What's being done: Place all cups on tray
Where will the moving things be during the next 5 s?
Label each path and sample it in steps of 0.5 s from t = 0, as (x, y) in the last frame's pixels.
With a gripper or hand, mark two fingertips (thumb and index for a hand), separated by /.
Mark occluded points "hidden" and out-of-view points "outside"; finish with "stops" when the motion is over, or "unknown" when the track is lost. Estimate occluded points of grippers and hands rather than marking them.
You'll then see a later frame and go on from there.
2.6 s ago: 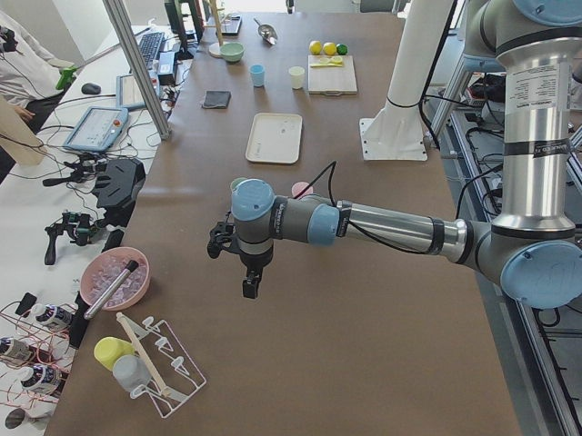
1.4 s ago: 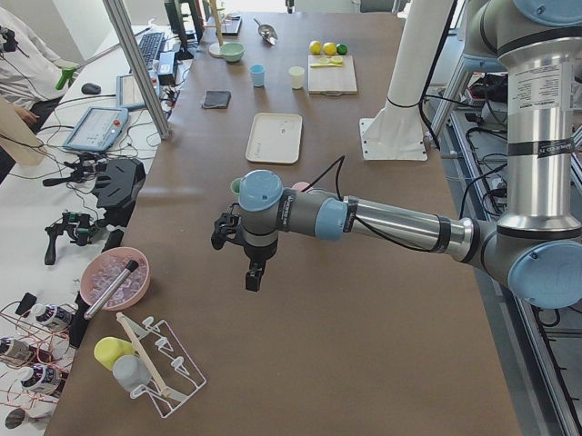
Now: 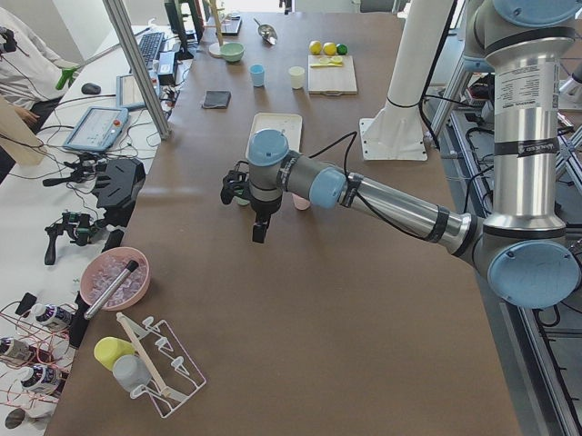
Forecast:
pink cup: (302, 195) (302, 195) (302, 195) (302, 195) (302, 195) (302, 195) (302, 195) (302, 196) (294, 175) (286, 148) (281, 140)
cream cup: (296, 77) (296, 77) (296, 77) (296, 77) (296, 77) (294, 77) (290, 76) (285, 77) hidden hidden hidden
robot's left gripper: (260, 240)/(268, 214) (273, 212)/(277, 188) (288, 196)/(288, 175) (292, 199)/(292, 180) (292, 200)/(293, 180) (293, 202)/(293, 182) (297, 207)/(298, 189) (301, 209)/(301, 196) (297, 173)/(297, 173) (286, 144)/(286, 144) (280, 145)/(280, 145)
robot's right gripper: (287, 16)/(282, 10) (287, 22)/(281, 16) (289, 33)/(285, 28) (291, 48)/(288, 42) (293, 65)/(291, 59) (294, 74)/(293, 70) (293, 74)/(293, 74) (285, 74)/(285, 74) (290, 94)/(290, 94) (292, 106)/(292, 106) (288, 110)/(289, 107)

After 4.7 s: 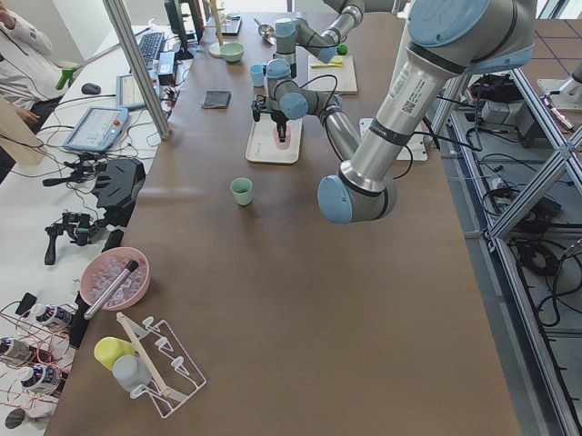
green cup: (242, 191) (242, 191) (242, 191) (242, 191) (242, 191) (242, 191) (242, 191) (242, 191) (242, 184) (245, 161) (248, 149)
blue cup: (257, 75) (257, 75) hidden hidden hidden (258, 78) (262, 92) (266, 107) (268, 118) hidden hidden
human hand on the right: (2, 11)/(1, 5) (1, 15)/(1, 8) (1, 16)/(1, 10) (1, 16)/(1, 10) (1, 18)/(1, 11) (1, 20)/(1, 14) (1, 21)/(1, 15) (1, 22)/(1, 16) (14, 26)/(14, 22) (58, 38)/(61, 40) outside
robot's left gripper: (282, 142)/(282, 142) (280, 147)/(280, 146) (275, 148)/(275, 137) (256, 155)/(259, 138) (244, 163)/(249, 146) (239, 176)/(245, 159) (235, 199)/(242, 183) (236, 206)/(242, 193) (240, 195)/(241, 193) (244, 169)/(244, 169) (250, 144)/(251, 144)
robot's right gripper: (290, 108)/(290, 108) (285, 107)/(287, 101) (267, 69)/(270, 64) (259, 60)/(261, 53) (260, 70)/(261, 63) (259, 74)/(260, 72) (259, 88)/(259, 88) (267, 104)/(268, 104) (270, 108)/(270, 107) (260, 85)/(265, 79) (260, 73)/(264, 66)

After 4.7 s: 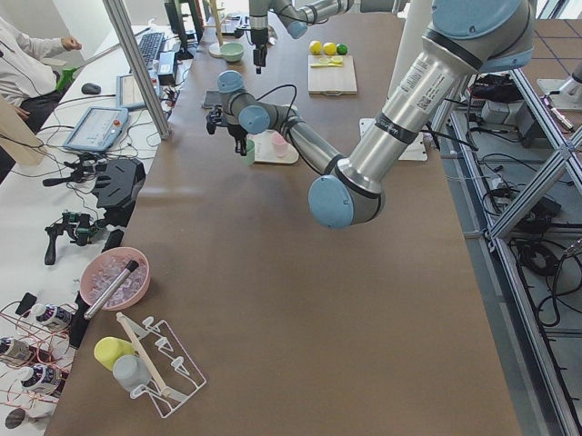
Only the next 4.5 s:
green cup: (246, 152) (250, 147) (254, 143) stops
robot's left gripper: (245, 156)/(245, 156) (253, 141)/(253, 140) (256, 141)/(256, 140) (250, 145)/(252, 130) (237, 183)/(245, 164) (228, 233)/(242, 212) (241, 253)/(255, 228) (246, 257)/(259, 231) stops
robot's right gripper: (260, 77)/(264, 70) (262, 71)/(265, 64) (263, 70)/(267, 63) (262, 65)/(265, 58) (270, 48)/(270, 40) (278, 28)/(276, 21) (282, 23)/(279, 16) stops

